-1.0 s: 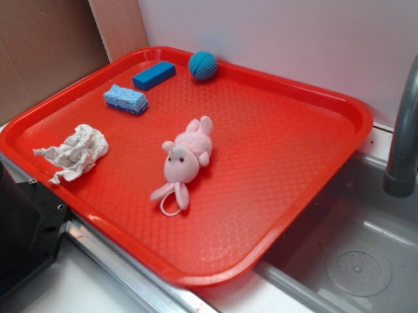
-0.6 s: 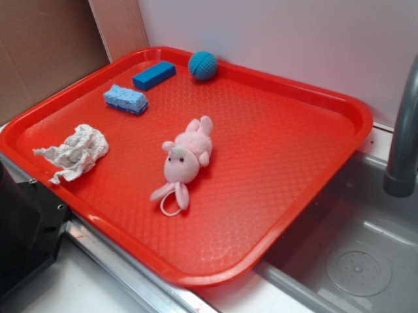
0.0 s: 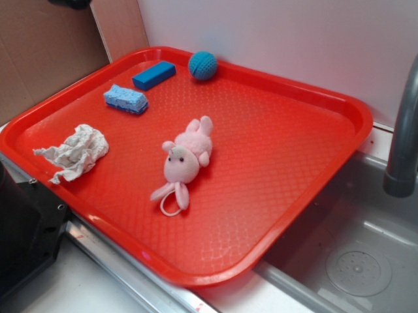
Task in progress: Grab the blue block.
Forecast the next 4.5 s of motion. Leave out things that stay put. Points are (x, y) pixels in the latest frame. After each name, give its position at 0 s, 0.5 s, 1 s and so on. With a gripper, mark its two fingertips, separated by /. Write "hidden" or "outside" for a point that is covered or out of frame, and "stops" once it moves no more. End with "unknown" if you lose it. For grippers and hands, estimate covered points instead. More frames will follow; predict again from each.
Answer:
blue rectangular block: (154, 75) (154, 75) (154, 75) (154, 75) (157, 73) (161, 71) (165, 70) (161, 74) (160, 40) (159, 20)
robot's right gripper: outside/(75, 3) (88, 29)/(131, 37) (114, 41)/(152, 51) (123, 47)/(156, 59) (126, 68)/(156, 79) (135, 75)/(163, 85) (143, 78)/(163, 86) (140, 81)/(159, 89) (141, 42)/(160, 48) (127, 18)/(158, 24)

